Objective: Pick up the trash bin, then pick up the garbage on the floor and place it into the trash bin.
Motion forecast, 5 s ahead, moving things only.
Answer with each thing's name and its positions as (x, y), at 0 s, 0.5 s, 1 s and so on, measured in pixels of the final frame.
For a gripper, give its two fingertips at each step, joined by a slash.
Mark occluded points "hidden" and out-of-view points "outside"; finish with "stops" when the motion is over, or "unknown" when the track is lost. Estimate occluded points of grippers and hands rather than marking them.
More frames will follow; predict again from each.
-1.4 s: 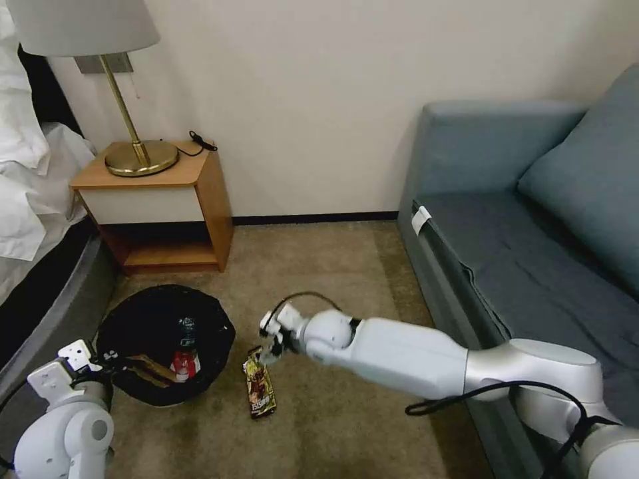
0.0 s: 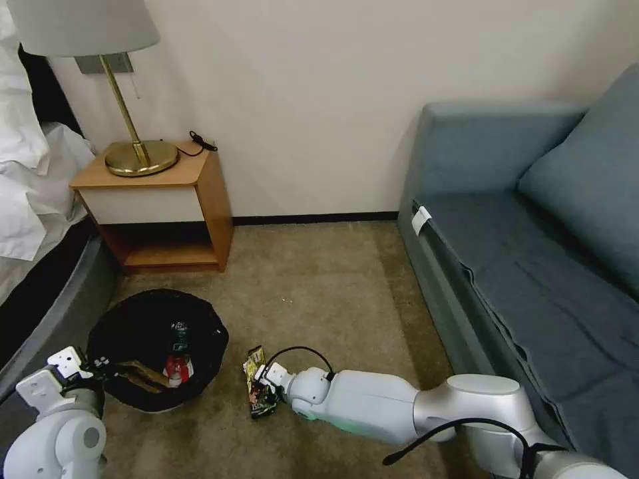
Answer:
trash bin with black liner: (158, 351) (159, 351) (160, 351) (161, 351) (164, 349) (168, 346) (173, 344) (179, 344) (186, 346) (195, 354) (197, 357)
gold snack wrapper: (260, 383) (260, 382) (262, 381) (266, 378) (258, 358) (222, 333) (192, 319) hidden hidden hidden hidden
robot's left gripper: (100, 359)/(101, 358) (100, 359)/(101, 358) (102, 358)/(104, 358) (104, 358)/(106, 357) (108, 357)/(109, 356) (115, 351)/(116, 350) (120, 350)/(121, 349) (122, 350)/(124, 349) (139, 356)/(140, 355) (150, 370)/(151, 369) (137, 361)/(152, 349)
robot's right gripper: (273, 372)/(259, 395) (274, 380)/(262, 400) (269, 391)/(266, 395) (268, 395)/(268, 395) (265, 360)/(265, 360) (231, 287)/(231, 287) (189, 341)/(189, 341) (191, 334)/(179, 349) (206, 286)/(175, 318) (218, 276)/(183, 310) (223, 274)/(187, 307)

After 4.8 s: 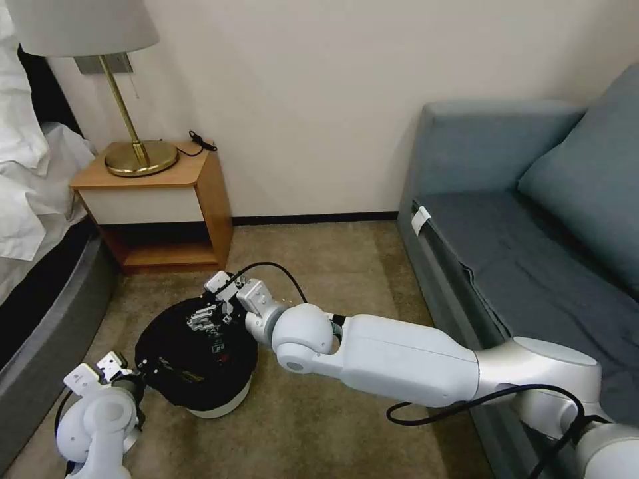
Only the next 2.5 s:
robot's left gripper: (145, 368)/(152, 361) (125, 327)/(155, 313) (133, 296)/(181, 293) (140, 299)/(191, 297) (134, 306)/(188, 306) (131, 308)/(186, 306)
robot's right gripper: (221, 276)/(185, 309) (238, 260)/(201, 289) (381, 175)/(334, 190) (507, 208)/(444, 209) (478, 250)/(421, 248) (476, 259)/(419, 257)

